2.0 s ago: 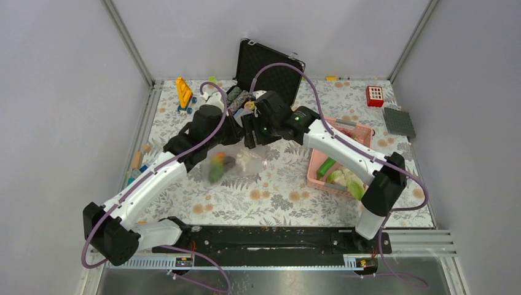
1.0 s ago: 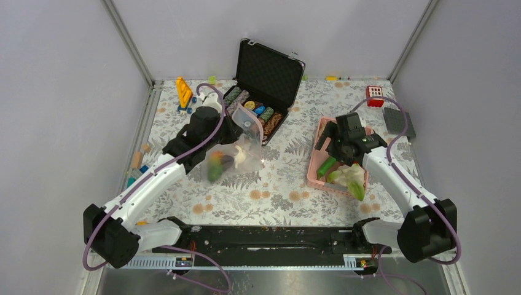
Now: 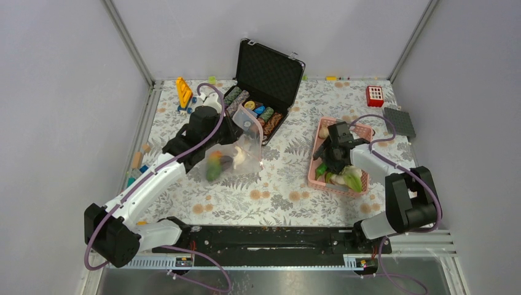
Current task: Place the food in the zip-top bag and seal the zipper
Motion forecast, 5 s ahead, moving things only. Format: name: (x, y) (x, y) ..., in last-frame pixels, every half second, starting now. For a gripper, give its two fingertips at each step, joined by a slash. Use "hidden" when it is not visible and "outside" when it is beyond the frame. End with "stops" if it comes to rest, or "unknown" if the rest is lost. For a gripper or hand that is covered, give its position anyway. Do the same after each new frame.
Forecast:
long green pepper: (332, 160) (332, 160) (334, 161) (340, 146) (349, 136) (334, 118) (277, 97) (242, 101) (242, 116) (242, 144) (243, 146)
bunch of red grapes: hidden hidden hidden (351, 112) (333, 132) (334, 133) hidden (334, 134) (334, 134) (334, 134) hidden
white mushroom: (239, 157) (239, 157) (237, 158) (236, 158) (237, 158) (238, 159) (239, 160) (237, 162) (233, 167) (226, 171) (227, 171)
robot's right gripper: (316, 159)/(328, 169) (319, 161)/(328, 168) (324, 165)/(328, 168) (331, 149)/(337, 152) (335, 156)/(340, 159) (328, 145)/(333, 147) (272, 124)/(276, 120) (238, 132)/(241, 128) (241, 141)/(247, 133) (241, 140)/(253, 128) (260, 124)/(282, 115)

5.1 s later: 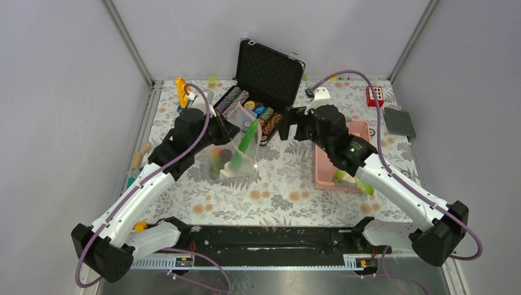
bunch of red grapes: hidden (334, 134) (335, 135) (335, 135) (335, 135) (335, 131) (335, 120) (298, 121) (252, 132) (247, 130) (246, 134)
green-orange mango: (215, 162) (208, 164) stops
white mushroom: (227, 171) (220, 174) (216, 174) (215, 174) (215, 174) (215, 174) (215, 174) (215, 174) (216, 173) stops
robot's right gripper: (277, 124)/(300, 121) (324, 132)/(344, 141) (324, 131)/(343, 127) (325, 134)/(339, 126) (327, 133)/(333, 129) (334, 133)/(334, 133) (341, 122)/(341, 122) (299, 121)/(299, 121) (255, 124)/(255, 124) (245, 122)/(245, 122) (251, 135)/(251, 135)

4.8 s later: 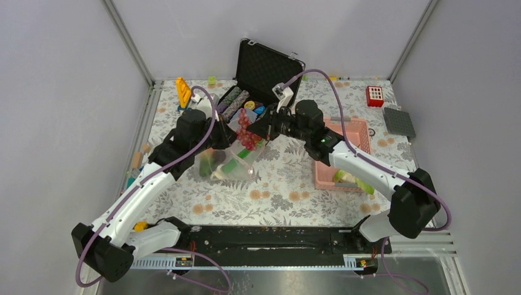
clear zip-top bag: (230, 152) (230, 153) (230, 153) (231, 151) (233, 141) (230, 143) stops
bunch of red grapes: (247, 131) (246, 140) (246, 143) (243, 143) (233, 150) (228, 151) (227, 152) (229, 152) (230, 151) (230, 151) (236, 152)
green-orange mango: (206, 163) (207, 162) (207, 162) (210, 160) (227, 146) (220, 148) stops
robot's left gripper: (238, 135)/(238, 135) (238, 133)/(239, 133) (240, 132)/(240, 132) (234, 128)/(235, 128) (217, 119)/(218, 119) (218, 122)/(218, 122) (217, 122)/(217, 122) (220, 123)/(221, 123) (223, 123)/(223, 123) (223, 123)/(224, 123) (236, 124)/(236, 124)
robot's right gripper: (248, 128)/(248, 128) (247, 140)/(248, 139) (240, 141)/(252, 134) (261, 129)/(282, 118) (318, 118)/(340, 124) (319, 126)/(336, 139) (316, 128)/(329, 142) (316, 127)/(326, 140) (317, 133)/(325, 144) (320, 137)/(326, 145) (330, 128)/(337, 135)

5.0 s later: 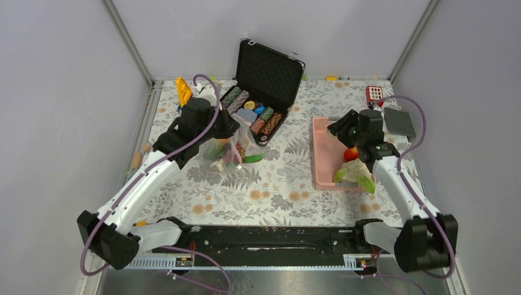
clear zip-top bag: (231, 145) (234, 147) (235, 146) (237, 146) (234, 145) (236, 144) (237, 144) (235, 143) (230, 141) (233, 152) (237, 156)
long green pepper: (244, 160) (253, 161) (255, 160) (256, 158) (252, 157) (252, 158) (251, 159) (245, 158) (236, 157) (246, 164) (253, 164)
bunch of red grapes: (236, 152) (242, 156) (243, 156) (244, 153) (242, 152) (243, 151) (243, 150) (240, 150) (232, 149) (225, 166) (225, 171)
garlic bulb: hidden (268, 147) (258, 148) (255, 144) hidden (250, 152) (249, 152) (245, 151) (239, 150) (235, 160) (235, 161)
green-orange mango: (217, 148) (218, 149) (224, 152) (225, 153) (221, 151) (221, 151) (221, 150) (223, 147) (227, 142) (216, 154) (210, 161)
white mushroom: (220, 165) (224, 166) (231, 168) (235, 167) (231, 165) (230, 165) (230, 165) hidden hidden (217, 183) (219, 182)
robot's left gripper: (239, 124)/(240, 124) (255, 128)/(256, 128) (253, 126)/(254, 126) (253, 125)/(254, 125) (248, 124)/(249, 124) (244, 123)/(245, 123) (243, 124)/(244, 124) (229, 123)/(230, 123) (209, 120)/(210, 120) (229, 129)/(229, 129) (244, 133)/(245, 133)
robot's right gripper: (329, 127)/(336, 134) (268, 148)/(273, 145) (252, 145)/(260, 143) (244, 142)/(257, 140) (240, 144)/(259, 139) (247, 135)/(266, 128) (263, 145)/(272, 142) (256, 138)/(256, 138) (248, 133)/(248, 133) (268, 152)/(270, 152) (310, 137)/(333, 142)

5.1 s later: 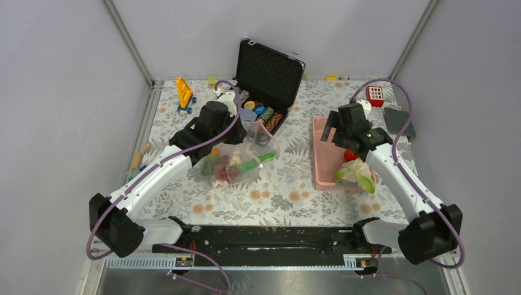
red-orange pear: (352, 154) (352, 154) (350, 154) (347, 154) (347, 154) (346, 155) (345, 156) (345, 156) (345, 155) (325, 148) (288, 136)
robot's right gripper: (326, 136)/(349, 143) (343, 147)/(364, 155) (343, 144)/(360, 151) (349, 146)/(355, 148) (357, 133)/(361, 135) (349, 145)/(354, 147) (351, 149)/(352, 149) (338, 145)/(359, 154) (341, 152)/(350, 156) (344, 142)/(353, 146) (283, 136)/(290, 134)

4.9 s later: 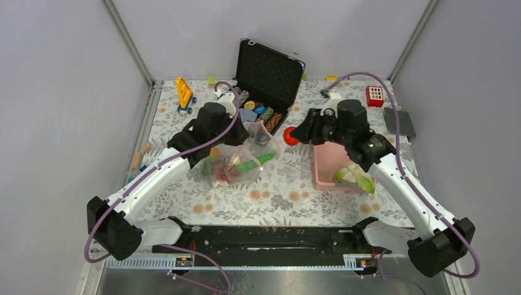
red-orange pear: (292, 135) (252, 144) (241, 167) stops
cauliflower with green leaves: (355, 174) (355, 174) (355, 174) (355, 174) (355, 175) (355, 175) (352, 170) (343, 154) (318, 136) (276, 139) (266, 142)
robot's right gripper: (291, 133)/(298, 133) (244, 141)/(258, 135) (253, 142)/(272, 133) (322, 140)/(346, 146) (346, 162)/(369, 172) (345, 170)/(368, 177) (355, 172)/(357, 173) (356, 153)/(356, 153) (330, 134)/(330, 134) (289, 130)/(289, 130) (279, 133)/(279, 133)

